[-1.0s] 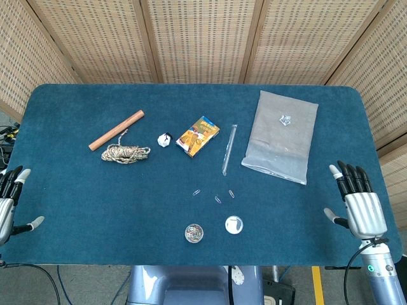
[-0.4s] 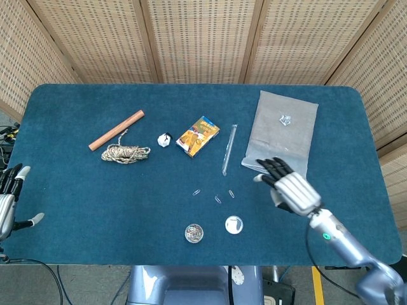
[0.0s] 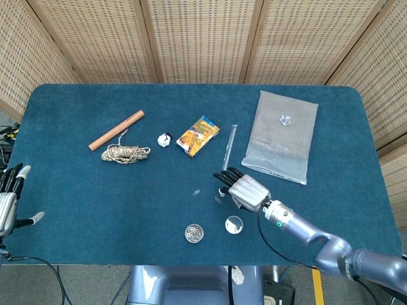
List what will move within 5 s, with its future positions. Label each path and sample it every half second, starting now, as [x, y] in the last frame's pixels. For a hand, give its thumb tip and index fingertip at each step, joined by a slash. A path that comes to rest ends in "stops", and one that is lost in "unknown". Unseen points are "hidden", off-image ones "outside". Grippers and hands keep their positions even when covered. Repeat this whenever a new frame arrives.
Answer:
right robot hand: [239, 207]/[222, 195] [238, 207]/[225, 196] [239, 207]/[227, 197] [243, 206]/[231, 197] [250, 198]/[239, 187] [240, 189]/[235, 181] [239, 191]/[235, 184] [238, 193]/[234, 186] [238, 193]/[236, 188] [238, 193]/[238, 190] [222, 207]/[222, 204]

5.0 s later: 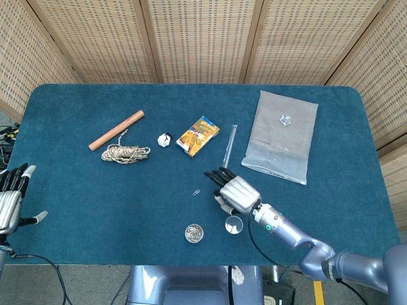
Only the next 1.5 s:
right robot hand: [222, 207]/[222, 204] [207, 226]/[205, 224] [197, 235]/[196, 233] [200, 238]/[189, 229]

